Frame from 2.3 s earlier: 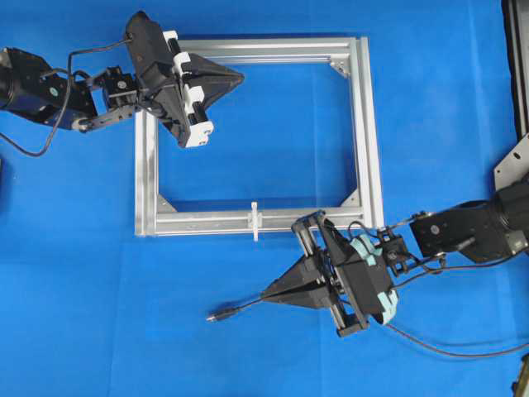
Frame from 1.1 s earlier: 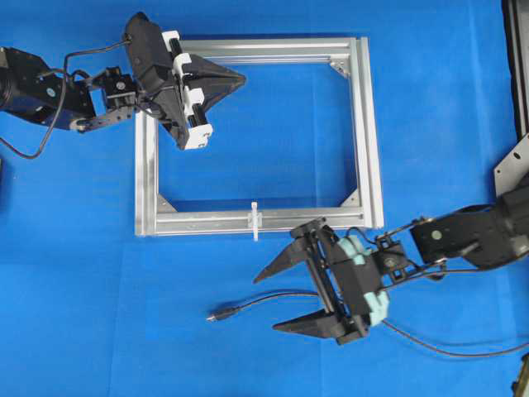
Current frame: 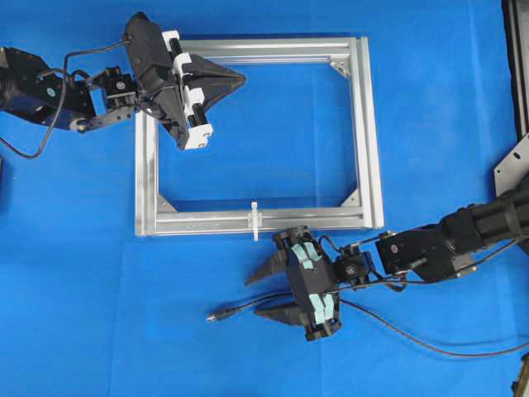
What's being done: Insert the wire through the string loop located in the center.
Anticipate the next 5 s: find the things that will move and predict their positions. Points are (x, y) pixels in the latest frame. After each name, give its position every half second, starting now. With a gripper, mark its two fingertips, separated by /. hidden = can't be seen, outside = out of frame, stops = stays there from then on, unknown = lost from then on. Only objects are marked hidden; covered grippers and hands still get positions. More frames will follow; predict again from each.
black wire with plug: (372, 315) (370, 310) (370, 308) (370, 306) (370, 305) (375, 302) (387, 293) (399, 285) (406, 271) (404, 247) (403, 232)
robot's right gripper: (254, 316)/(247, 289) (251, 303)/(251, 302) (252, 303)/(252, 301) (254, 302)/(254, 300) (254, 302)/(254, 300) (254, 302)/(254, 300) (254, 302)/(254, 300) (294, 289)/(294, 287) (324, 278)/(324, 277) (314, 229)/(314, 228) (312, 218)/(312, 216)

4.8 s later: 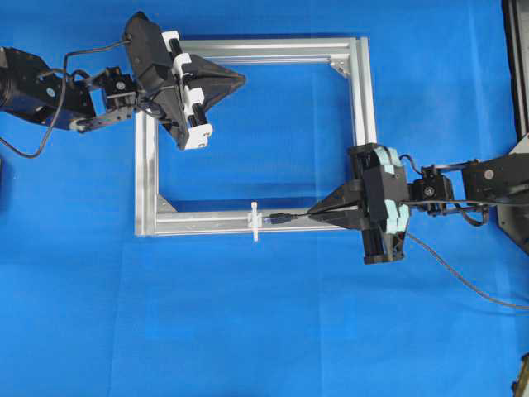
black wire with plug: (403, 232) (403, 232) (403, 232) (403, 233) (398, 235) (379, 245) (370, 250) stops
robot's left gripper: (241, 84)/(242, 87) (241, 84)/(242, 88) (241, 85)/(242, 88) (241, 85)/(242, 89) (241, 85)/(242, 89) (242, 87)/(243, 90) (242, 87)/(243, 91) (245, 106)/(246, 109) (245, 181)/(245, 185) (229, 234)/(229, 238) (230, 233)/(229, 238)
robot's right gripper: (312, 218)/(312, 217) (312, 217)/(312, 216) (312, 217)/(312, 216) (312, 218)/(312, 216) (307, 218)/(307, 217) (264, 222)/(264, 220) (250, 223)/(250, 221) stops

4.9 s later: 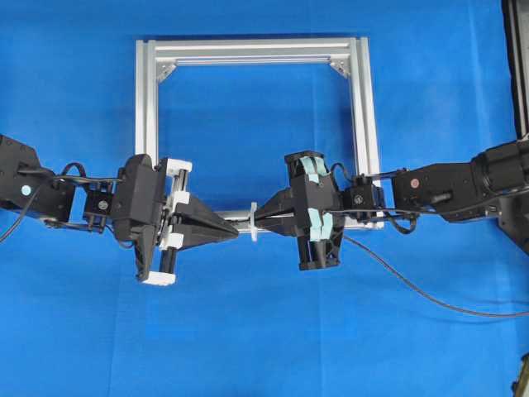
black wire with plug: (369, 251) (369, 251) (369, 251) (369, 251) (369, 251) (369, 251) (369, 251) (369, 251) (369, 252) (369, 254) (358, 261)
robot's left gripper: (230, 234)/(229, 238) (232, 208)/(223, 266) (228, 202)/(221, 257) (227, 205)/(221, 258) (229, 205)/(222, 259) (229, 205)/(222, 259) (229, 205)/(222, 258) (228, 223)/(227, 231) (228, 224)/(227, 232) (228, 224)/(228, 231) (214, 221)/(213, 228)
robot's right gripper: (251, 223)/(251, 222) (251, 223)/(251, 222) (252, 223)/(251, 222) (252, 224)/(252, 222) (252, 224)/(252, 222) (252, 224)/(252, 222) (252, 224)/(252, 222) (252, 224)/(252, 222) (252, 225)/(252, 223) (255, 249)/(252, 200) (258, 248)/(255, 202)

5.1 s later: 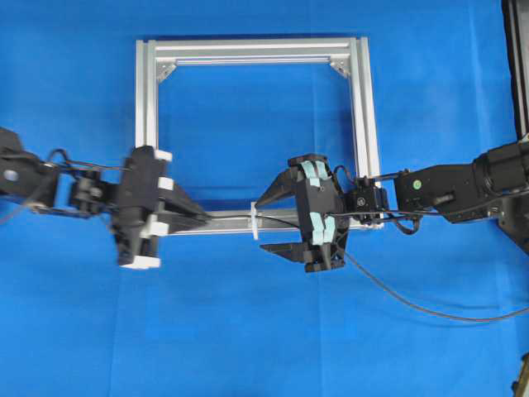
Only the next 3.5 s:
black wire with plug: (355, 263) (322, 267) (312, 270) (316, 270) stops
robot's left gripper: (201, 218)/(200, 226) (134, 208)/(132, 215) (108, 210)/(107, 217) (108, 200)/(103, 231) (110, 190)/(101, 240) (110, 186)/(100, 239) stops
robot's right gripper: (259, 248)/(256, 202) (259, 248)/(256, 202) (259, 248)/(256, 201) (259, 248)/(256, 201) (257, 246)/(254, 199) (263, 240)/(260, 190) stops

